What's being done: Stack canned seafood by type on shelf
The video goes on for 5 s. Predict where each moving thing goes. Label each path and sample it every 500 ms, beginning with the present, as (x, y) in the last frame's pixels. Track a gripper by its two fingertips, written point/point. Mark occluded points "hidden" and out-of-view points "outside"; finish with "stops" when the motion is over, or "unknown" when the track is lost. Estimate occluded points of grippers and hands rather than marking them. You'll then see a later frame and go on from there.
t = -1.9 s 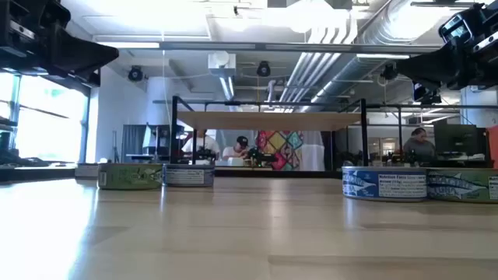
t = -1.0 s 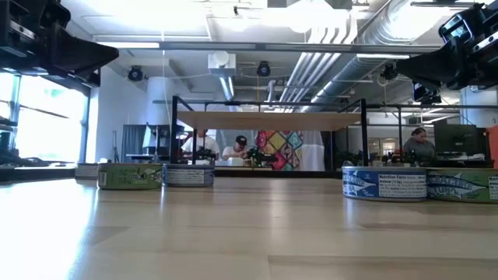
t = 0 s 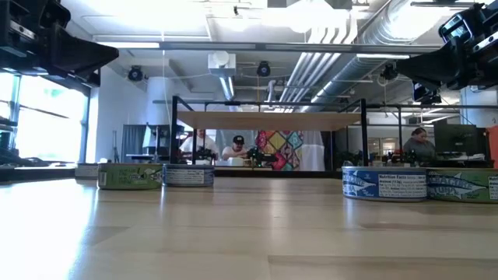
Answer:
blue albacore tuna can: (384, 184) (384, 184) (384, 184) (384, 184) (384, 184) (384, 184) (384, 184) (386, 184) (390, 184) (373, 181) (352, 178)
robot's left gripper: (118, 54)/(117, 53) (118, 54)/(117, 53) (118, 54)/(117, 53) (118, 54)/(117, 53) (118, 41)/(117, 40) (116, 19)/(116, 19) (116, 16)/(116, 16) (125, 39)/(125, 39) (129, 51)/(128, 51) (129, 51)/(128, 51) (136, 82)/(136, 82)
robot's right gripper: (396, 67)/(396, 67) (396, 67)/(396, 67) (396, 67)/(396, 67) (393, 69)/(393, 69) (393, 65)/(393, 65) (400, 57)/(400, 57) (391, 60)/(384, 65) (359, 141)/(352, 137) (366, 179)/(366, 172) (386, 176)/(386, 176) (354, 162)/(354, 162)

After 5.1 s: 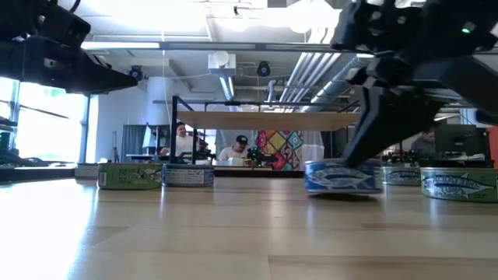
blue albacore tuna can: (343, 177) (317, 152) (329, 180) (330, 182) (330, 182) (326, 169) (321, 154) (310, 136) (281, 123) (270, 117) (266, 123)
robot's left gripper: (137, 81)/(137, 81) (140, 93)/(140, 93) (140, 92)/(140, 92) (140, 92)/(140, 92) (141, 92)/(140, 92) (141, 95)/(140, 95) (141, 91)/(141, 91) (151, 54)/(151, 54) (218, 81)/(211, 90) (260, 111)/(250, 138) (259, 129)/(255, 140)
robot's right gripper: (346, 160)/(346, 160) (328, 122)/(328, 122) (330, 65)/(330, 65) (327, 106)/(321, 105) (348, 174)/(336, 160) (337, 193)/(334, 190) (334, 157)/(334, 157) (309, 112)/(309, 112) (280, 100)/(280, 100) (270, 90)/(270, 90) (266, 76)/(266, 77)

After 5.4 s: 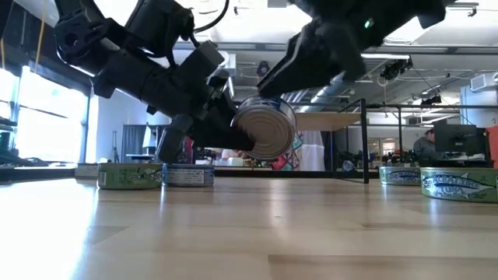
blue albacore tuna can: (264, 128) (264, 126) (296, 77) (310, 82) (318, 103) (322, 111) (324, 112) stops
green albacore tuna can: (466, 185) (466, 185) (466, 185) (466, 185) (466, 185) (466, 185) (466, 185) (466, 185) (466, 185) (466, 185) (446, 184)
robot's left gripper: (257, 134)/(253, 144) (255, 137)/(251, 148) (230, 151)/(225, 164) (222, 160)/(217, 173) (223, 160)/(218, 172) (224, 158)/(220, 170) (224, 158)/(220, 170) (224, 158)/(220, 170) (224, 155)/(221, 166) (249, 125)/(248, 134) (253, 122)/(252, 130)
robot's right gripper: (261, 96)/(259, 89) (257, 116)/(258, 109) (294, 54)/(293, 47) (312, 99)/(312, 93) (310, 101)/(313, 93) (322, 107)/(323, 107) (319, 113)/(319, 112) (306, 84)/(307, 83) (308, 98)/(308, 98) (456, 115)/(455, 115) (444, 175)/(444, 174)

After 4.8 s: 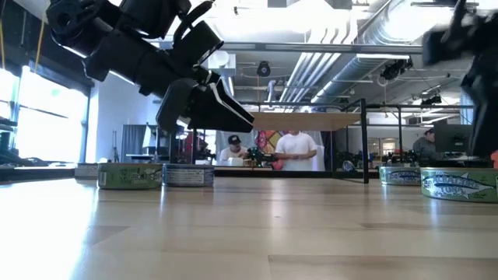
green albacore tuna can: (466, 185) (416, 184) (366, 182) (342, 181) (332, 181) (317, 180) (311, 180) (305, 179) (304, 175) (303, 163) (310, 169)
robot's left gripper: (253, 122)/(252, 130) (253, 122)/(252, 130) (251, 126)/(249, 134) (254, 126)/(250, 133) (286, 148)/(282, 150) (271, 149)/(268, 152) (277, 152)/(275, 156) (282, 147)/(279, 152) (291, 134)/(283, 148) (286, 141)/(277, 155) (288, 161)/(286, 164)
robot's right gripper: (476, 159)/(475, 158) (352, 162)/(352, 162) (334, 120)/(334, 120) (411, 114)/(410, 115) (366, 173)/(366, 173) (338, 156)/(338, 156) (333, 155)/(329, 150) (320, 179)/(319, 178) (300, 158)/(300, 158) (292, 134)/(292, 134) (290, 130)/(290, 130)

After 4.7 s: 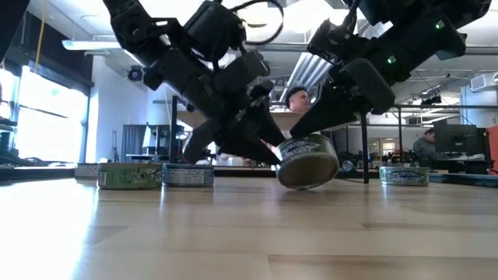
green albacore tuna can: (307, 162) (312, 175) (314, 180) (315, 180) (314, 174) (313, 168) (314, 165) (312, 164) (303, 152) (283, 125) (270, 108)
robot's left gripper: (288, 153)/(279, 165) (288, 162)/(287, 163) (296, 152)/(289, 158) (298, 170)/(293, 175) (294, 168)/(294, 168) (304, 144)/(304, 144) (304, 143)/(304, 143) (308, 139)/(308, 139) (266, 132)/(266, 132) (195, 48)/(195, 48) (159, 41)/(158, 41)
robot's right gripper: (291, 133)/(291, 133) (291, 121)/(291, 121) (339, 64)/(339, 64) (349, 73)/(349, 73) (351, 69)/(351, 69) (351, 99)/(343, 99) (323, 166)/(316, 142) (315, 173)/(310, 147) (312, 155)/(310, 143) (273, 74)/(273, 66) (268, 106)/(268, 100)

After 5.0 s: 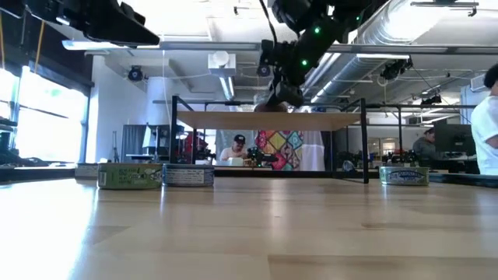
green albacore tuna can: (270, 108) (268, 110) (268, 110) (265, 110) (262, 111) stops
robot's left gripper: (159, 41)/(158, 41) (157, 50)/(157, 49) (159, 46)/(159, 46) (160, 45)/(159, 45) (159, 47)/(159, 47) (158, 52)/(158, 51) (148, 83)/(148, 83) outside outside (79, 118)/(79, 118) (118, 128)/(112, 132)
robot's right gripper: (268, 106)/(268, 100) (259, 84)/(264, 80) (267, 105)/(267, 105) (258, 110)/(259, 110) (256, 77)/(256, 77) (237, 75)/(237, 75) (257, 81)/(257, 81) (260, 93)/(260, 93) (259, 92)/(259, 92) (260, 93)/(260, 93) (262, 100)/(262, 100)

